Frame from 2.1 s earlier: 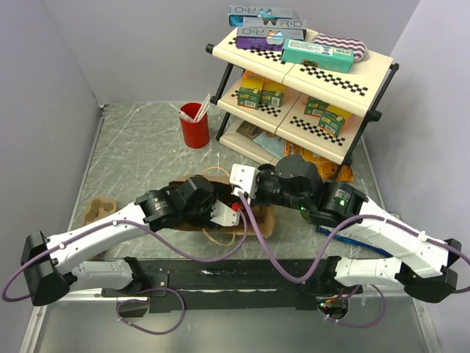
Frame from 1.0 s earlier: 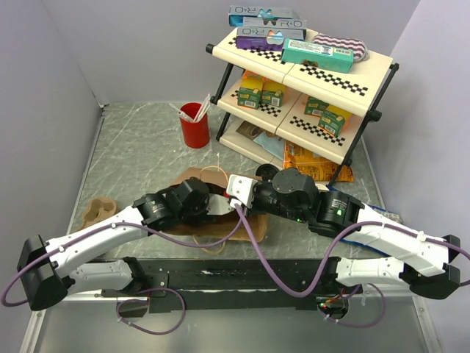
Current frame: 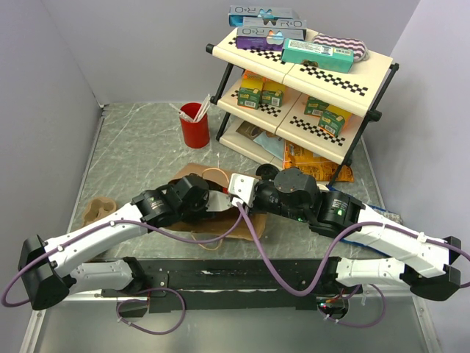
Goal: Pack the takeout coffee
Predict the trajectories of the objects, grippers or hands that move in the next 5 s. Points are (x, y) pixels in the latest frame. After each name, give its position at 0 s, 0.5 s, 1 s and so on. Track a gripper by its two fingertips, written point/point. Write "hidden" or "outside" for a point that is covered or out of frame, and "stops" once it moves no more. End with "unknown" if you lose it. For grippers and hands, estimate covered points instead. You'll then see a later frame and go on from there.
brown paper bag: (216, 204) (214, 199) (216, 198) (217, 195) (219, 191) (222, 189) (226, 187) (228, 185) (231, 180) (231, 184) (226, 191)
robot's left gripper: (190, 183)/(195, 205) (190, 178)/(193, 200) (193, 177)/(195, 199) (199, 176)/(202, 198) (206, 173)/(208, 194) (208, 174)/(210, 195) (214, 171)/(215, 192) (217, 168)/(219, 189) (220, 165)/(223, 186) (214, 169)/(219, 194) (208, 181)/(213, 207)
robot's right gripper: (236, 189)/(236, 189) (236, 190)/(236, 190) (236, 192)/(236, 192) (238, 191)/(238, 191) (241, 188)/(241, 188) (243, 184)/(243, 184) (243, 184)/(243, 184) (244, 182)/(244, 182) (247, 177)/(247, 177) (245, 179)/(245, 179) (241, 183)/(241, 183)

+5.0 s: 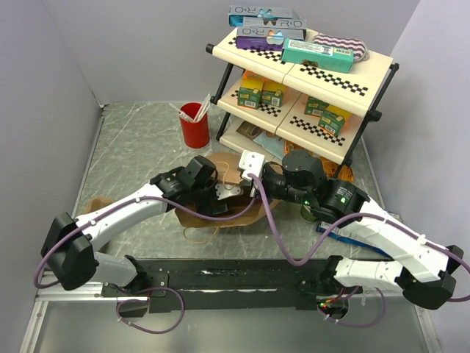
brown paper bag: (225, 191) (222, 188) (222, 190) (222, 192) (223, 194) (223, 192) (223, 190) (225, 187) (228, 180) (229, 176) (229, 173)
brown pulp cup carrier: hidden hidden hidden hidden hidden hidden (232, 190) (233, 189) (234, 185) (234, 180) (234, 176)
robot's left gripper: (207, 182)/(213, 208) (202, 179)/(208, 204) (203, 183)/(208, 210) (202, 189)/(206, 208) (202, 187)/(206, 205) (199, 188)/(203, 211) (198, 188)/(203, 210) (203, 182)/(208, 206) (210, 171)/(217, 195) (215, 152)/(226, 177) (212, 139)/(226, 168)
robot's right gripper: (241, 183)/(241, 183) (241, 181)/(241, 181) (240, 181)/(240, 181) (240, 182)/(240, 182) (241, 183)/(241, 183) (240, 182)/(240, 182) (245, 173)/(245, 173) (244, 171)/(244, 171) (246, 164)/(246, 164) stops

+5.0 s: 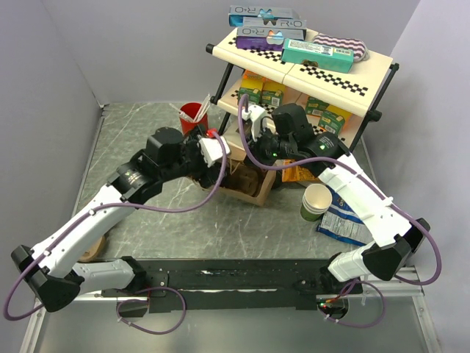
brown paper bag: (229, 173) (226, 171) (227, 168) (226, 168) (227, 168) (227, 168) (228, 168) (227, 172) (225, 182) stops
brown pulp cup carrier: (234, 176) (234, 174) (234, 174) (234, 174) (234, 174) (234, 174) (234, 174) (234, 176) hidden (227, 203) hidden
robot's left gripper: (212, 143)/(225, 171) (206, 120)/(222, 152) (199, 156)/(203, 189) (205, 162)/(206, 194) (209, 161)/(210, 192) (213, 165)/(212, 193) (213, 182)/(213, 185) (214, 181)/(214, 181) (211, 181)/(211, 184) (211, 162)/(211, 195) (209, 145)/(216, 176)
robot's right gripper: (246, 161)/(246, 161) (246, 161)/(246, 161) (247, 160)/(247, 160) (247, 161)/(247, 161) (246, 161)/(246, 161) (246, 160)/(246, 160) (246, 160)/(247, 159) (246, 157)/(247, 156) (247, 157)/(248, 155) (248, 159)/(253, 152) (248, 154)/(254, 145)

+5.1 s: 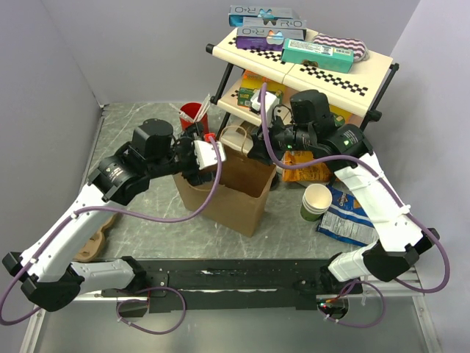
white wrapped straw: (183, 114) (183, 114) (183, 114) (183, 114) (183, 114) (183, 114) (182, 109) (180, 90) (182, 90) (187, 129) (183, 137)
robot's left gripper: (208, 139)/(217, 169) (183, 103)/(207, 127) (132, 88)/(157, 93) (153, 106)/(167, 101) (166, 106)/(174, 103) (172, 103)/(175, 102) (171, 101)/(171, 101) (164, 71)/(164, 71) (160, 66)/(160, 66) (159, 115)/(159, 115) (147, 116)/(147, 116)
robot's right gripper: (248, 154)/(254, 145) (254, 147)/(261, 138) (257, 144)/(265, 135) (258, 148)/(266, 140) (257, 149)/(265, 141) (256, 149)/(264, 141) (257, 149)/(264, 141) (257, 152)/(265, 143) (265, 140)/(274, 132) (270, 135)/(280, 127) (270, 135)/(280, 127)

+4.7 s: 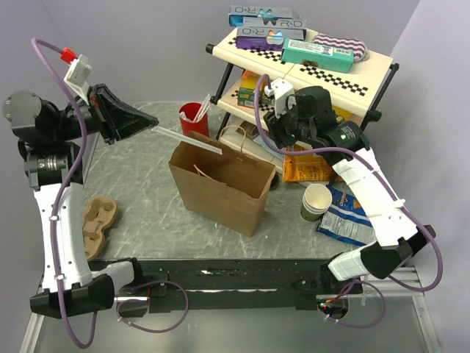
white wrapped straw: (187, 140) (180, 135) (184, 137) (208, 147) (218, 155) (228, 163) (225, 167) (226, 173) (220, 175) (209, 172) (208, 172)
robot's left gripper: (156, 120)/(156, 120) (147, 117)/(147, 117) (157, 118)/(157, 118) (193, 125)/(193, 125) (211, 132)/(211, 132) (227, 145)/(227, 145) (224, 151)/(224, 151) (223, 145)/(229, 164) (200, 123)/(214, 151) (158, 113)/(180, 136) (128, 110)/(155, 125)
robot's right gripper: (270, 135)/(280, 127) (271, 134)/(281, 127) (272, 135)/(282, 127) (276, 137)/(286, 128) (278, 138)/(289, 130) (279, 138)/(291, 129) (280, 139)/(292, 131) (279, 140)/(291, 131) (281, 139)/(293, 130) (278, 143)/(290, 133) (274, 150)/(293, 134)

